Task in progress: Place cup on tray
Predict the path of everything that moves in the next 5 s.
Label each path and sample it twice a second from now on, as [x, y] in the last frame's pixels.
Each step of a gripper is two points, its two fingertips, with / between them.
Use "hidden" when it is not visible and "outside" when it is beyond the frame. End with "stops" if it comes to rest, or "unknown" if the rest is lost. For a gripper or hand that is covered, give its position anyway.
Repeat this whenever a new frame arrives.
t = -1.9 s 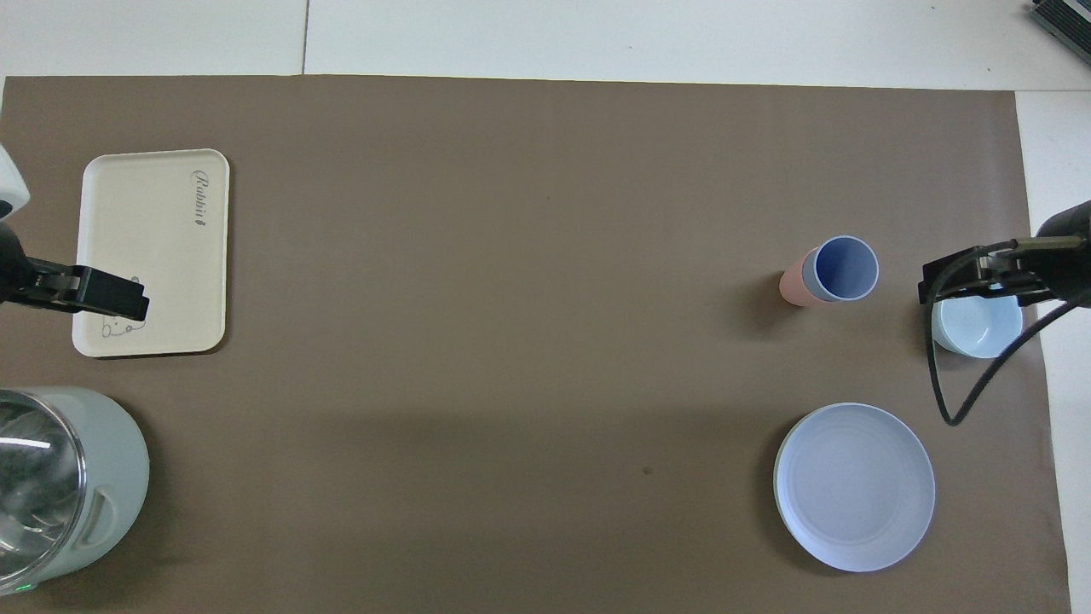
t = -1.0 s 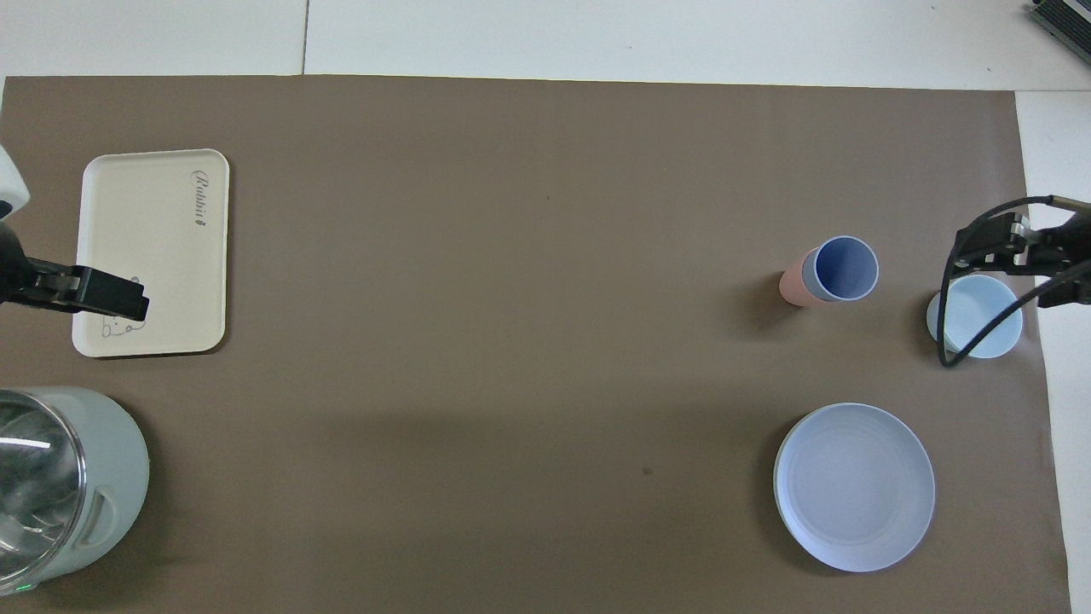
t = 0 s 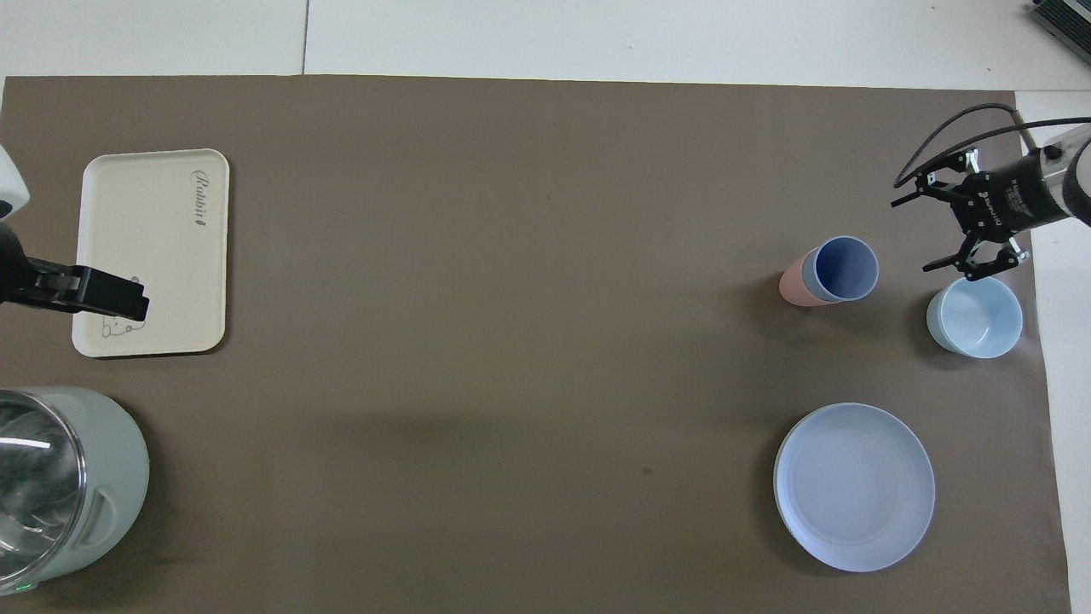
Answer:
blue cup: [835, 271] [835, 271] [835, 271] [827, 277] [795, 282] [730, 274] [664, 269] [603, 272] [564, 275] [553, 276] [551, 276]
pink cup: [820, 276] [820, 276] [820, 276] [812, 281] [782, 283] [724, 278] [666, 274] [611, 277] [574, 280] [565, 281] [563, 281]
robot's left gripper: [137, 307]/[40, 297] [137, 307]/[40, 297] [137, 307]/[40, 297] [137, 307]/[40, 297] [137, 307]/[40, 297] [137, 307]/[40, 297] [137, 307]/[40, 297] [137, 307]/[40, 297] [138, 315]/[41, 307] [315, 242]/[233, 277] [495, 261]/[436, 297]
robot's right gripper: [924, 264]/[894, 205] [877, 275]/[855, 219] [838, 295]/[820, 241] [814, 310]/[801, 255] [772, 318]/[757, 269] [710, 309]/[694, 254] [656, 312]/[642, 250] [622, 322]/[614, 258] [581, 321]/[578, 255] stops

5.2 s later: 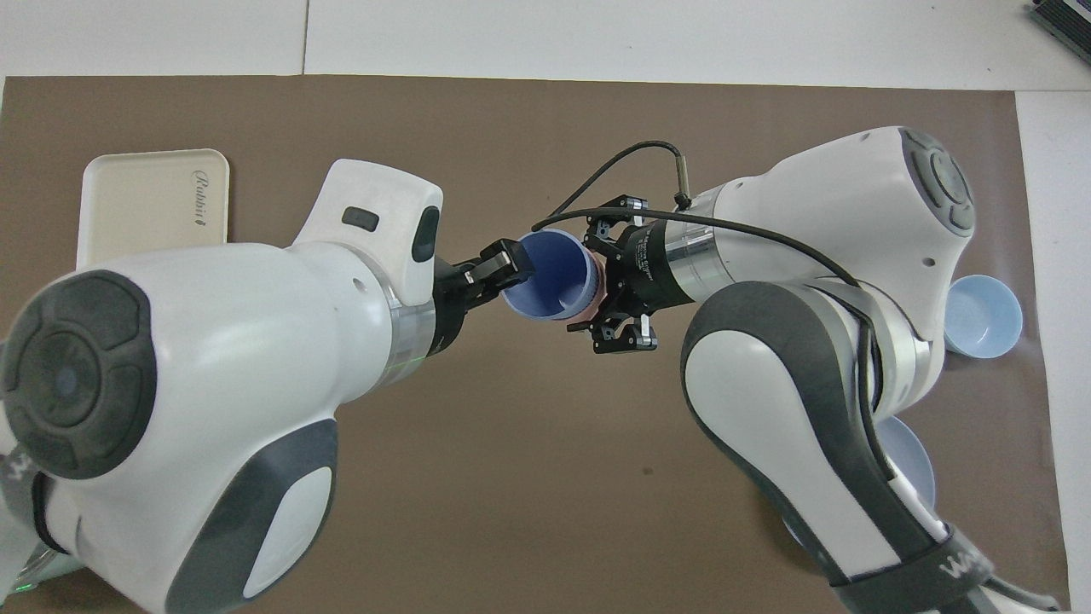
blue cup: [551, 276] [553, 274] [544, 257] [425, 230] [188, 212] [114, 227] [130, 242] stops
pink cup: [563, 281] [563, 281] [572, 276] [612, 267] [709, 248] [800, 267] [805, 269] [798, 281] [811, 268] [808, 242] [816, 234]
robot's left gripper: [516, 267]/[460, 300] [533, 275]/[512, 287] [525, 277]/[521, 279] [401, 223]/[397, 227] [134, 206]/[131, 208] [73, 230]/[70, 232] [96, 240]/[84, 245] [77, 229]/[7, 244] [139, 259]/[51, 253] [212, 306]/[129, 294] [172, 304]/[82, 294]
robot's right gripper: [573, 323]/[570, 257] [574, 323]/[571, 256] [579, 316]/[576, 249] [593, 311]/[591, 245] [689, 287]/[688, 225] [794, 305]/[788, 247] [786, 303]/[784, 251] [782, 309]/[780, 260] [793, 294]/[794, 245] [788, 268]/[797, 220] [807, 268]/[820, 210]

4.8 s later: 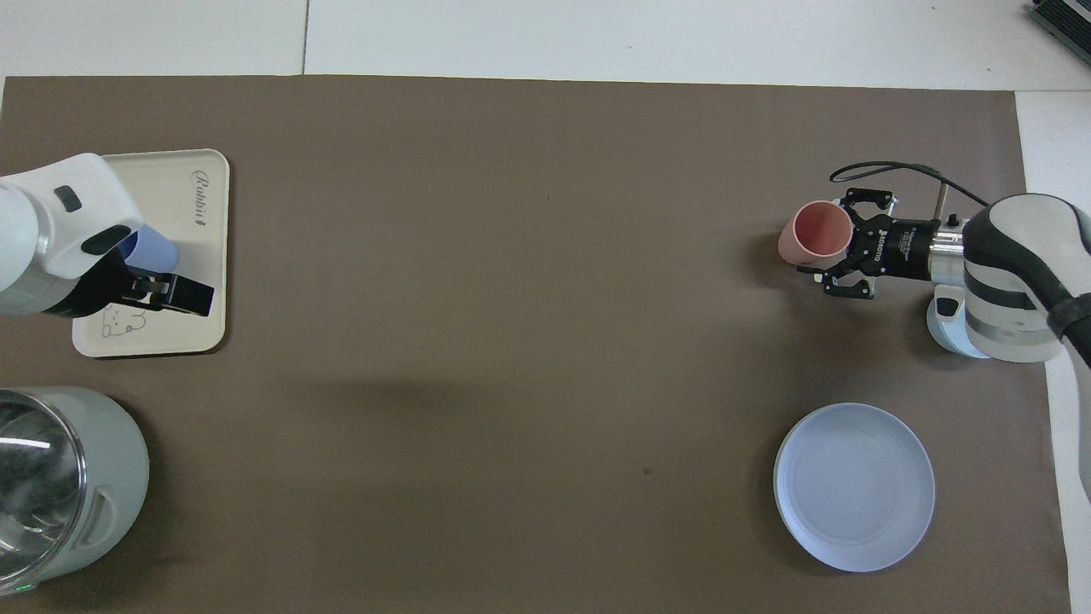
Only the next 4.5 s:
robot's left gripper: [202, 303]/[118, 293] [127, 301]/[27, 292] [123, 302]/[24, 293] [116, 306]/[18, 298] [121, 309]/[23, 300] [124, 310]/[27, 301] [125, 309]/[30, 301] [126, 313]/[31, 305] [114, 313]/[19, 307] [114, 313]/[19, 307]
robot's right gripper: [797, 267]/[810, 211] [846, 271]/[847, 212] [920, 283]/[882, 237] [921, 291]/[863, 263] [923, 279]/[844, 271] [1020, 259]/[922, 252] [1026, 282]/[928, 274] [1017, 289]/[919, 278] [1012, 290]/[914, 278] [1002, 291]/[907, 279]

